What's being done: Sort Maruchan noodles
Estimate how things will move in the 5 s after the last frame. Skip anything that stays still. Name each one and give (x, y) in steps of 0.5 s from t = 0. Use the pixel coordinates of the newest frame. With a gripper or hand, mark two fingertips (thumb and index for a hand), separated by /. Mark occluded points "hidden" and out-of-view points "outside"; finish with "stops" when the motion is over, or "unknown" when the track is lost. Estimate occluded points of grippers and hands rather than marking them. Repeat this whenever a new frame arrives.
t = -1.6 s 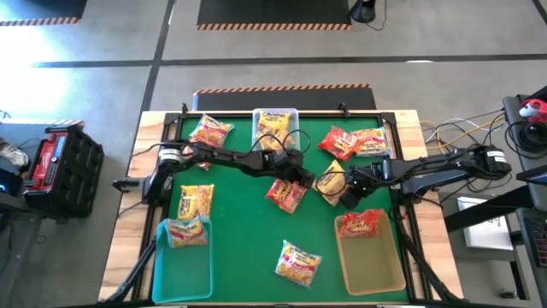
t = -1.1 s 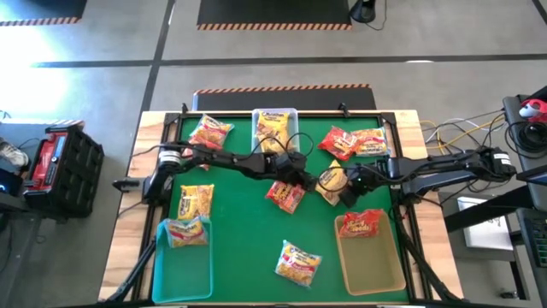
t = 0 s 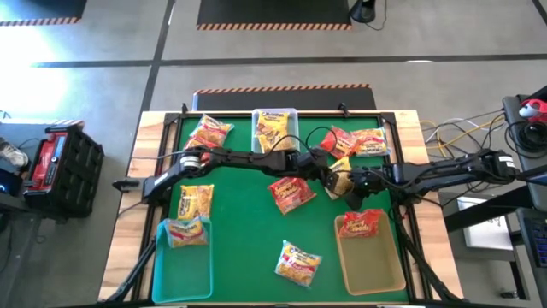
yellow noodle packet: (339, 178) (338, 177) (337, 177) (336, 176) (335, 175) (336, 175) (334, 174) (331, 173) (329, 173) (329, 168) (320, 147)
robot's left gripper: (328, 169)/(333, 172) (323, 162)/(328, 165) (324, 164)/(329, 168) (324, 162)/(330, 168) (324, 165)/(332, 170) (324, 164)/(331, 169) (322, 166)/(329, 171) (322, 167)/(330, 172) (323, 169)/(327, 172) (323, 164)/(327, 166) (316, 142)/(319, 145)
robot's right gripper: (349, 196)/(350, 195) (343, 194)/(344, 192) (342, 190)/(344, 189) (347, 187)/(349, 186) (339, 185)/(341, 184) (342, 184)/(344, 184) (344, 184)/(346, 182) (333, 182)/(334, 180) stops

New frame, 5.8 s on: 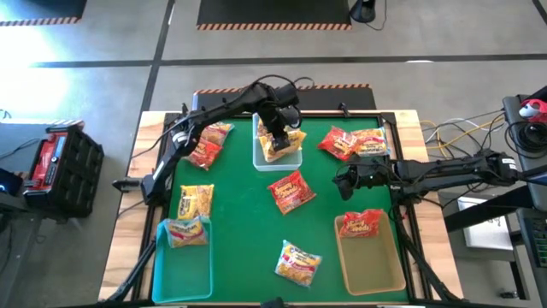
yellow noodle packet: (283, 144) (279, 144) (277, 138) stops
robot's left gripper: (282, 138)/(283, 143) (277, 143)/(279, 147) (276, 133)/(278, 138) (273, 131)/(275, 137) (272, 118)/(276, 126) (283, 127)/(286, 135) (283, 139)/(286, 147) (270, 141)/(275, 149) (257, 138)/(263, 144) (249, 124)/(256, 130) (245, 119)/(252, 125)
robot's right gripper: (333, 181)/(334, 179) (333, 183)/(334, 181) (333, 183)/(334, 182) (333, 183)/(334, 182) (332, 181)/(334, 180) (337, 157)/(340, 156) (346, 158)/(353, 158) (343, 156)/(349, 159) (347, 153)/(351, 158) (350, 150)/(354, 156) (341, 145)/(345, 150)

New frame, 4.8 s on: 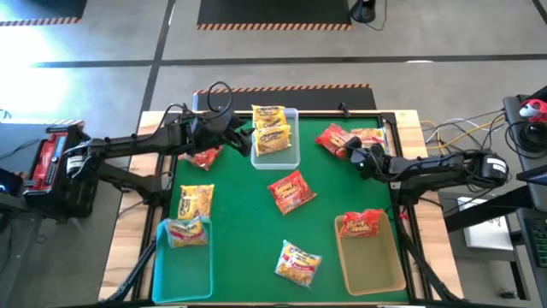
red noodle packet: (335, 140) (332, 138) (330, 135) (323, 132) (318, 132) (314, 139) (316, 149) (319, 156) stops
robot's left gripper: (247, 121)/(254, 127) (240, 118)/(247, 124) (235, 115)/(242, 121) (235, 115)/(242, 121) (234, 116)/(241, 122) (233, 117)/(241, 123) (245, 129)/(252, 135) (273, 151)/(278, 156) (294, 163)/(299, 166) (303, 170)/(308, 171) (303, 170)/(308, 170)
robot's right gripper: (346, 147)/(350, 153) (339, 147)/(343, 153) (342, 139)/(345, 145) (335, 137)/(338, 142) (329, 133)/(331, 136) (326, 141)/(327, 142) (328, 159)/(330, 159) (332, 160)/(334, 160) (328, 165)/(329, 165) (331, 152)/(332, 152) (326, 153)/(327, 152)

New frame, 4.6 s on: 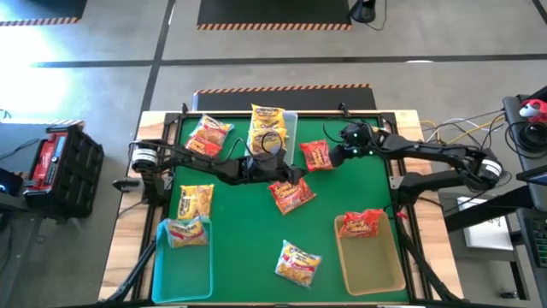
red noodle packet: (317, 156) (317, 156) (317, 170) (314, 180) (312, 181) (315, 184) stops
red noodle packet: (291, 192) (291, 192) (291, 193) (288, 198) (291, 202) (290, 204) (293, 205) (295, 207) (293, 210) (291, 212) (289, 214)
hand on the right: outside outside outside outside outside outside outside outside outside (85, 63)/(91, 74) (66, 119)/(75, 130)
robot's left gripper: (303, 170)/(308, 171) (302, 172)/(307, 172) (300, 177)/(306, 177) (298, 179)/(304, 180) (305, 185)/(311, 185) (302, 183)/(310, 184) (306, 186)/(314, 186) (310, 189)/(320, 190) (301, 191)/(313, 192) (302, 188)/(314, 189) (302, 187)/(312, 188)
robot's right gripper: (329, 152)/(331, 151) (326, 156)/(327, 155) (325, 174)/(326, 173) (322, 182)/(322, 180) (319, 183)/(320, 181) (325, 188)/(325, 187) (324, 188)/(324, 186) (323, 188)/(324, 187) (323, 188)/(323, 187) (319, 188)/(320, 186) (318, 190)/(318, 188)

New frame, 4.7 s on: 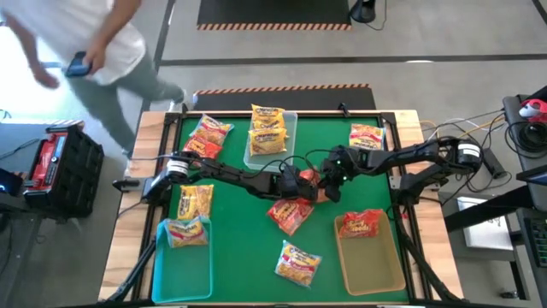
red noodle packet: (314, 186) (313, 187) (313, 189) (316, 193) (318, 193) (322, 193) (329, 199) (338, 210) (349, 222) (359, 230) (362, 231)
hand on the right: (85, 63)/(91, 74) (54, 157)/(65, 168) (24, 250)/(39, 262) outside outside outside outside outside outside outside outside
robot's left gripper: (301, 186)/(313, 188) (304, 188)/(311, 188) (305, 190)/(311, 191) (310, 191)/(314, 193) (311, 190)/(314, 192) (314, 187)/(317, 189) (316, 194)/(319, 196) (325, 204)/(328, 208) (341, 221)/(342, 226) (356, 226)/(357, 231) (353, 226)/(354, 231)
robot's right gripper: (318, 189)/(318, 187) (318, 190)/(318, 188) (322, 189)/(322, 187) (330, 187)/(330, 183) (336, 180)/(336, 177) (336, 176)/(337, 173) (342, 173)/(342, 169) (350, 194)/(348, 189) (361, 196)/(360, 193) (367, 195)/(368, 192) (367, 195)/(368, 192)

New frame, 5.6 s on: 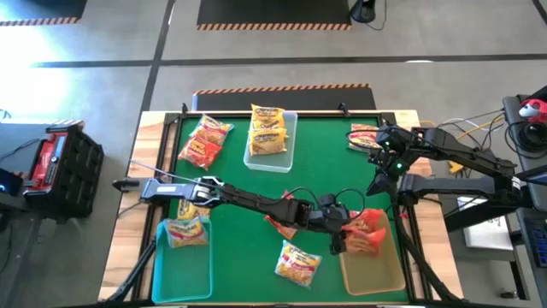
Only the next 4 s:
red noodle packet: (364, 240) (365, 247) stops
hand on the right: outside outside outside (75, 254)/(83, 265) outside outside (115, 105)/(127, 110) (108, 65)/(116, 68) outside
robot's left gripper: (350, 220)/(353, 230) (348, 206)/(352, 215) (320, 210)/(325, 217) (287, 208)/(293, 214) (274, 201)/(280, 207) (259, 201)/(264, 207) (275, 207)/(279, 211) (270, 205)/(274, 209) (270, 198)/(274, 202)
robot's right gripper: (367, 195)/(368, 192) (367, 195)/(367, 191) (352, 192)/(353, 189) (338, 195)/(337, 192) (327, 200)/(327, 197) (319, 201)/(319, 197) (308, 202)/(309, 198) (299, 213)/(299, 210) (302, 221)/(302, 217)

